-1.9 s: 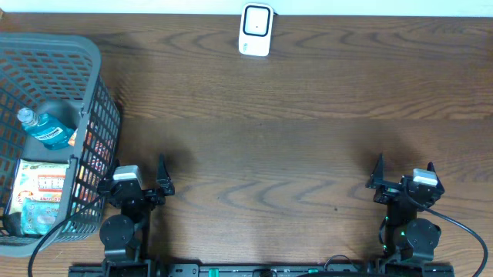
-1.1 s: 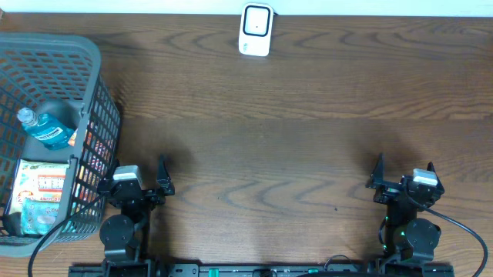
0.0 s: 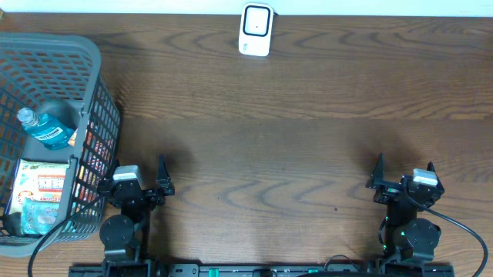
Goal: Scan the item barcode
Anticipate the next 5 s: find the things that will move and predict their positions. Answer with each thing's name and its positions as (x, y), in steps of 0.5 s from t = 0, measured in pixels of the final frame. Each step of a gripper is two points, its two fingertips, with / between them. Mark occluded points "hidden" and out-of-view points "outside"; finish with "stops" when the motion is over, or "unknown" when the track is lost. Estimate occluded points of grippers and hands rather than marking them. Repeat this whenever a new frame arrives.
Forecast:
blue mouthwash bottle: (46, 130) (46, 130) (46, 130) (46, 130) (46, 130) (46, 130) (46, 130) (46, 130) (37, 118) (22, 99) (55, 67)
robot's left gripper: (120, 161)/(161, 156) (120, 161)/(161, 156) (145, 150)/(184, 159) (126, 123)/(170, 130) (95, 90)/(143, 81) outside/(10, 58) (8, 137)/(18, 94) (34, 142)/(41, 105) (41, 131)/(43, 122) outside (46, 73)/(48, 58)

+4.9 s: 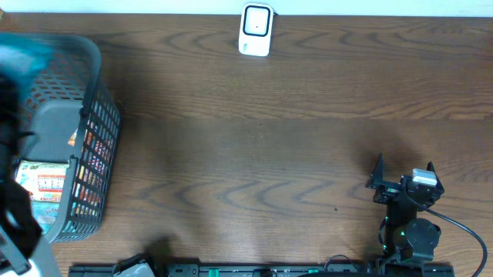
blue mouthwash bottle: (17, 63) (208, 83) (226, 108) (235, 123) stops
cream snack bag with blue edges: (52, 188) (52, 188) (52, 188) (52, 188) (52, 188) (52, 188) (52, 188) (52, 188) (52, 188) (52, 188) (146, 144)
robot's left gripper: (1, 84)/(1, 68) (194, 82)/(205, 74) (232, 112)/(244, 112) (229, 112)/(240, 116) (217, 109)/(250, 120) (163, 46)/(212, 49) outside (36, 192)/(48, 153) (58, 194)/(68, 167) (60, 181)/(60, 179) outside

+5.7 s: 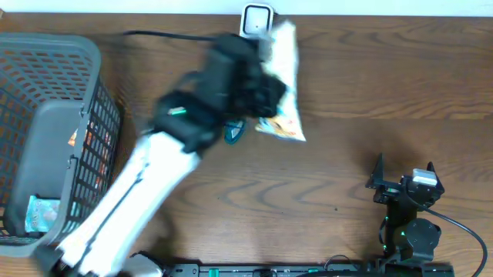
cream snack bag with blue edges: (277, 83) (276, 134) (276, 144) stops
light teal wipes packet: (51, 215) (51, 215) (51, 215) (51, 215) (51, 215) (51, 215) (51, 215) (51, 215) (55, 194) (35, 113) (150, 106)
robot's left gripper: (285, 94)/(287, 95) (272, 144)/(284, 147) (267, 116)/(308, 129) (209, 107)/(260, 119) outside/(37, 85) outside/(14, 141) (48, 210)/(63, 179) (50, 228)/(59, 199) (60, 201)/(61, 199) outside (161, 109)/(163, 108)

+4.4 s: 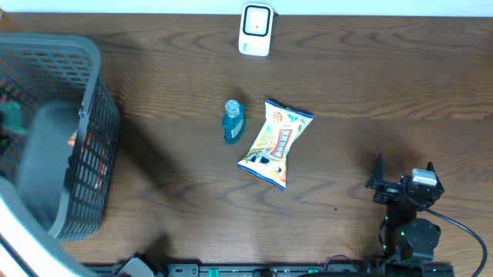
light teal wipes packet: (9, 117) (137, 95) (203, 151) (208, 156) stops
small orange tissue pack: (82, 139) hidden (82, 139) (82, 139) (82, 139) (82, 139) (82, 139) (82, 139) (82, 139) (77, 138) (91, 135)
robot's left gripper: outside (137, 95)/(139, 94) (205, 142)/(207, 142) (207, 146)/(208, 144) (196, 160)/(213, 139) (93, 92)/(133, 62) outside (34, 139)/(70, 119) (65, 140)/(99, 128) (86, 139)/(94, 136) (39, 120)/(42, 118)

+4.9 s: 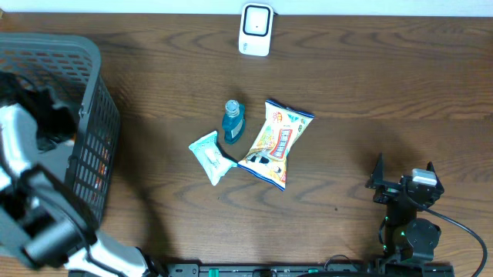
small orange tissue pack: (72, 137) (167, 129) (261, 121) hidden hidden (325, 162) stops
robot's left gripper: (65, 132)/(67, 130) (48, 54)/(50, 52) (280, 93)/(283, 93) (307, 144)/(310, 144) (291, 128)/(329, 140) (92, 84)/(144, 65) (24, 174)/(42, 126) (36, 183)/(48, 139) (59, 181)/(53, 141) (94, 176)/(81, 148) (108, 171)/(98, 145)

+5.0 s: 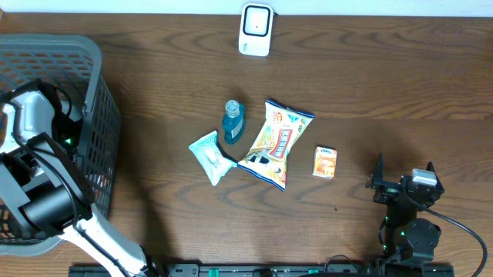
red snack bar: (102, 160) (100, 164) (98, 168) (98, 168) (100, 172) (94, 174) (91, 176) (90, 176) (90, 179) (91, 175) (69, 157)
robot's left gripper: (108, 171)/(98, 145) (75, 175)/(68, 146) (55, 179)/(63, 148) (56, 177)/(82, 147) (84, 176)/(113, 152) (75, 186)/(103, 160) (69, 196)/(94, 167) (69, 195)/(94, 165) (70, 192)/(96, 161) (86, 194)/(105, 171) (82, 171)/(83, 170)

